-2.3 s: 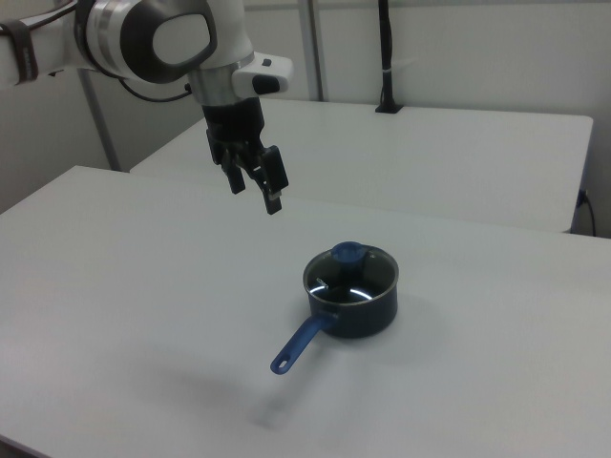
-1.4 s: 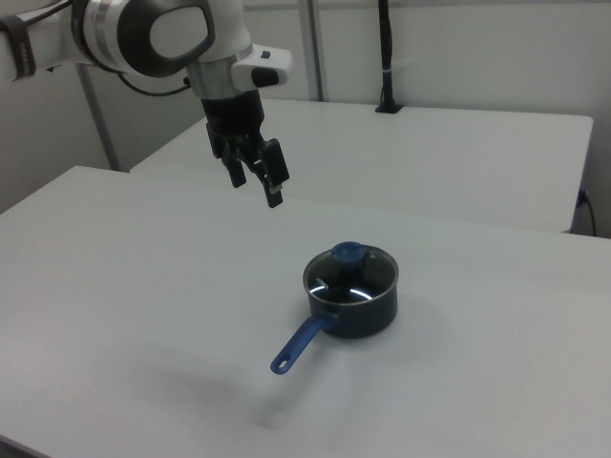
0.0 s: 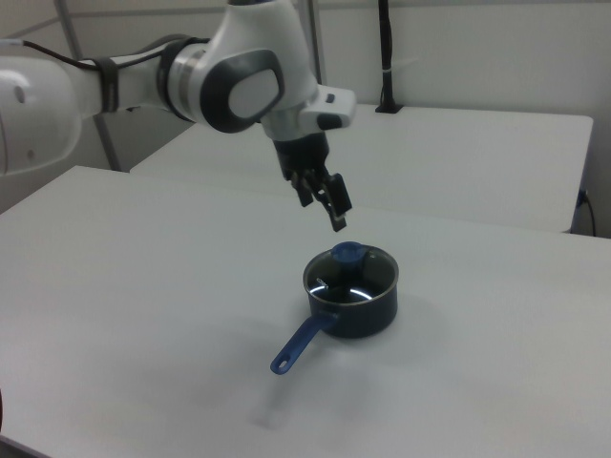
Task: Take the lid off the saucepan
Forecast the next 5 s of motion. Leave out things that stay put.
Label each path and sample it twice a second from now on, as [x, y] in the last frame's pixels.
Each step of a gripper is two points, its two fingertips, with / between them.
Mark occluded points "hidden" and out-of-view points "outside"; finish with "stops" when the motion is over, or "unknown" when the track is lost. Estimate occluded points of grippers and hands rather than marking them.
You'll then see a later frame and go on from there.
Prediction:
gripper: [340, 228]/[310, 206] [348, 242]/[328, 214] [349, 256]/[332, 228] [349, 261]/[333, 233] [346, 265]/[330, 238] [347, 265]/[331, 240] [348, 264]/[333, 239] [349, 264]/[333, 239] [349, 267]/[334, 241] [347, 274]/[334, 248] [350, 271]/[339, 245]

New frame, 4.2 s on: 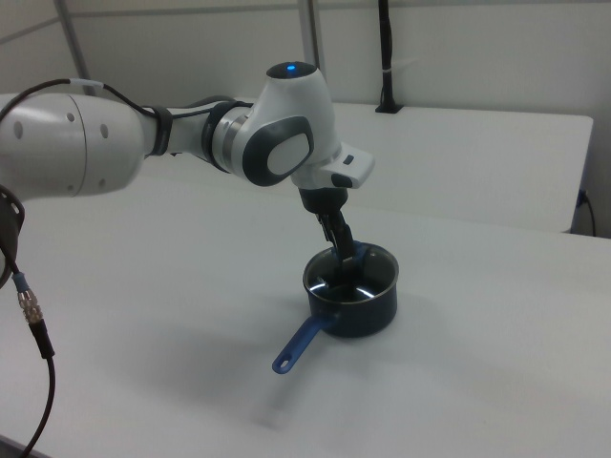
glass lid with blue knob: [350, 272] [350, 272] [350, 272] [351, 271] [354, 268] [357, 265] [346, 256] [322, 241] [296, 228] [228, 252] [186, 272]
gripper: [349, 267]/[334, 241] [347, 277]/[335, 251] [356, 266]/[344, 241] [356, 272]/[345, 247] [355, 272]/[346, 253] [358, 266]/[350, 247] [356, 253]/[347, 234] [339, 232]/[329, 213] [300, 224]/[289, 207] [225, 238]/[211, 223] [189, 265]/[173, 252]

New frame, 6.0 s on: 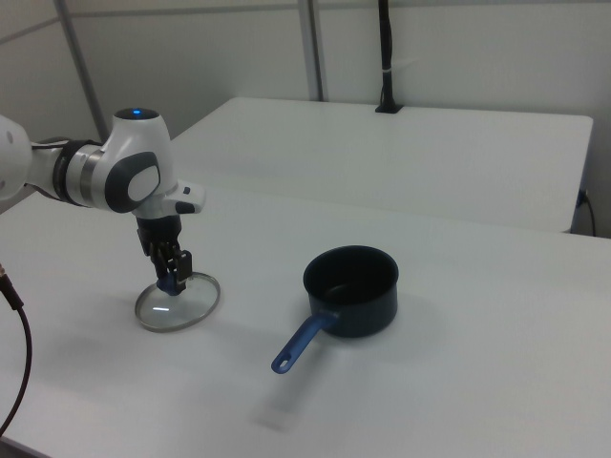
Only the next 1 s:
gripper: [181, 291]/[164, 278] [181, 291]/[164, 278] [182, 255]/[148, 243]

